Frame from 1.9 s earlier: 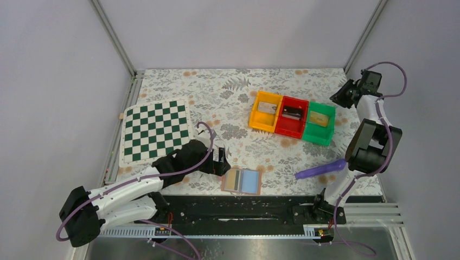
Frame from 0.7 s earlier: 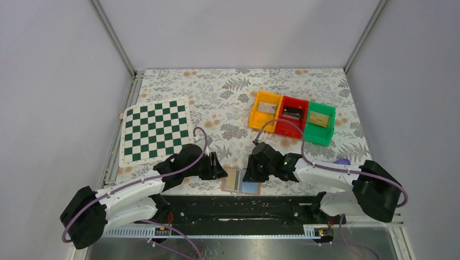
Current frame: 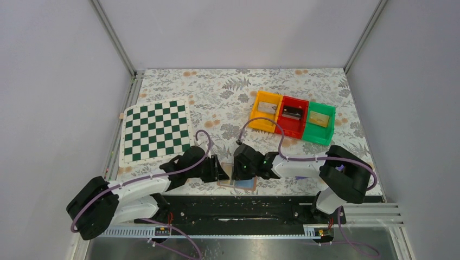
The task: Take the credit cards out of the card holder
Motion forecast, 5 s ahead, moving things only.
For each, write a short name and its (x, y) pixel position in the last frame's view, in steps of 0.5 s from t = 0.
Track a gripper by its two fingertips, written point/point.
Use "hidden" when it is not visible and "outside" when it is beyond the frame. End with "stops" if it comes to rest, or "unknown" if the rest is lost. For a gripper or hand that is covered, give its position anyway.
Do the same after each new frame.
brown card holder with blue sleeves: (237, 177) (237, 177) (237, 177) (237, 177) (237, 177) (238, 177) (241, 177) (245, 177) stops
gold credit card: (228, 175) (228, 175) (228, 175) (228, 175) (228, 175) (229, 175) (232, 175) (240, 175) (248, 174) (253, 174) (252, 175)
robot's left gripper: (225, 178)/(229, 178) (221, 174)/(227, 173) (226, 173)/(229, 173) (222, 173)/(227, 173) (224, 173)/(229, 173) (226, 175)/(230, 174) (229, 176)/(232, 175) (235, 173)/(238, 172) (247, 174)/(250, 174) (250, 173)/(252, 173) (243, 174)/(246, 173)
robot's right gripper: (233, 177)/(237, 177) (233, 176)/(237, 175) (233, 176)/(238, 175) (233, 176)/(239, 174) (233, 176)/(239, 174) (233, 176)/(239, 174) (235, 176)/(241, 174) (239, 175)/(245, 173) (255, 165)/(262, 165) (258, 169)/(272, 168) (257, 173)/(267, 172)

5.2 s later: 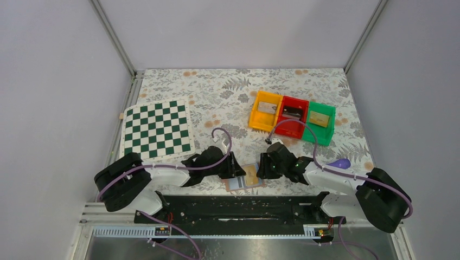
brown card holder with blue sleeves: (244, 177) (239, 177) (238, 177) (236, 177) (236, 177) (236, 177) (236, 176) (235, 176) (233, 177) stops
gold credit card: (250, 175) (245, 175) (244, 175) (243, 175) (243, 176) (242, 175) (241, 175) (239, 175) (234, 175) stops
silver credit card: (234, 179) (229, 180) (229, 180) (226, 178) (227, 178) (227, 178) (227, 177) (226, 177) (224, 179) stops
robot's left gripper: (242, 174)/(246, 173) (239, 176)/(244, 176) (239, 176)/(243, 175) (236, 176)/(241, 175) (235, 176)/(240, 175) (236, 176)/(241, 175) (237, 176)/(238, 176) (234, 176)/(234, 176) (230, 177)/(230, 177) (229, 178)/(229, 178) (225, 178)/(227, 177)
robot's right gripper: (257, 175)/(263, 174) (256, 174)/(257, 174) (256, 174)/(256, 174) (256, 174)/(257, 174) (248, 175)/(249, 175) (248, 176)/(248, 176) (248, 176)/(248, 176) (248, 176)/(248, 176) stops

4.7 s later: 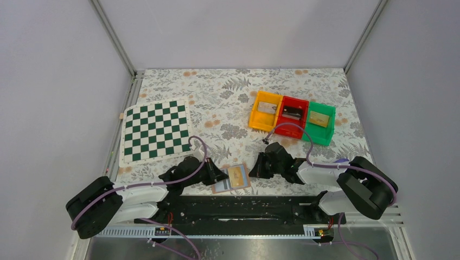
gold credit card: (235, 177) (235, 177) (234, 177) (233, 177) (230, 176) (227, 176) (226, 176) (226, 176) (226, 176) (226, 176) (225, 172)
robot's left gripper: (228, 177)/(228, 176) (224, 178)/(227, 177) (227, 177)/(230, 176) (229, 177)/(229, 177) (226, 176)/(226, 176) (221, 176)/(221, 176) stops
robot's right gripper: (250, 174)/(250, 174) (243, 171)/(243, 171) (241, 176)/(241, 176) (240, 176)/(240, 176) (241, 176)/(241, 176) (240, 172)/(243, 172) (220, 163)/(225, 158) (225, 172)/(228, 166) (222, 170)/(225, 164) (225, 173)/(226, 168) (225, 169)/(225, 169)

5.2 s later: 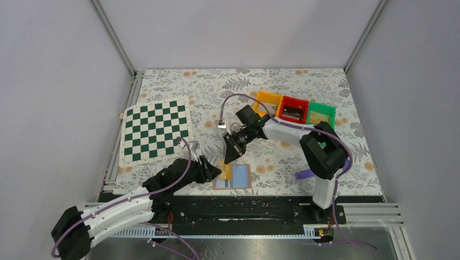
gold credit card: (225, 169) (256, 126) (317, 115) (321, 118) (318, 116) (317, 116) (317, 116) (318, 117) (318, 117) (319, 116) (320, 113)
robot's left gripper: (215, 171)/(221, 170) (205, 159)/(221, 160) (198, 158)/(215, 159) (201, 162)/(217, 162) (203, 163)/(219, 162) stops
robot's right gripper: (225, 162)/(225, 162) (263, 118)/(263, 118) (325, 116)/(325, 116) (326, 118)/(326, 118) (321, 112)/(322, 113) (328, 107)/(330, 110) (324, 104)/(327, 107) (316, 109)/(318, 111) (316, 110)/(317, 111) (318, 109)/(318, 109) (326, 107)/(326, 107)

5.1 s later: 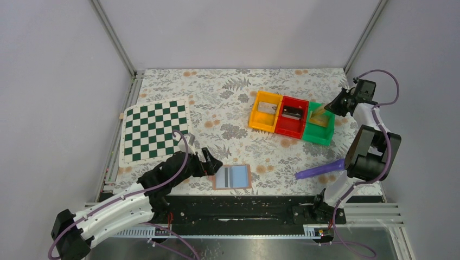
brown card holder with blue sleeves: (232, 177) (232, 177) (232, 177) (232, 177) (233, 177) (238, 176) (242, 174) (241, 172) (241, 170) (240, 169) (234, 174)
silver credit card: (223, 177) (223, 177) (223, 177) (223, 177) (224, 178) (229, 178) (232, 175) (233, 174) hidden hidden (241, 173)
robot's left gripper: (206, 163)/(221, 163) (206, 164)/(222, 163) (204, 165)/(220, 164) (201, 168)/(215, 165) (206, 175)/(215, 174) (216, 177)/(216, 177) (220, 173)/(220, 173) (220, 173)/(220, 173) (220, 172)/(220, 172) (220, 173)/(220, 173) (209, 170)/(213, 169)
robot's right gripper: (326, 107)/(326, 107) (325, 111)/(325, 111) (329, 110)/(334, 114) (305, 109)/(310, 112) (246, 159)/(251, 159) (225, 175)/(238, 172) (223, 174)/(237, 170) (225, 174)/(233, 172) (227, 175)/(236, 172) (235, 170)/(243, 168) (248, 164)/(256, 162)

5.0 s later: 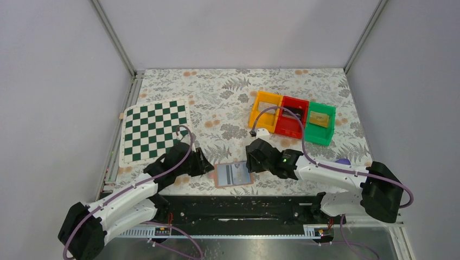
robot's left gripper: (209, 168)/(213, 167) (217, 168)/(222, 167) (224, 174)/(229, 173) (230, 173)/(234, 172) (232, 174)/(234, 173) (231, 174)/(234, 173) (232, 174)/(235, 173) (232, 175)/(233, 174) (232, 175)/(233, 175) stops
robot's right gripper: (247, 165)/(255, 163) (240, 168)/(242, 167) (241, 173)/(242, 172) (240, 173)/(241, 173) (240, 173)/(241, 173) (245, 172)/(247, 172) (242, 173)/(244, 172) stops

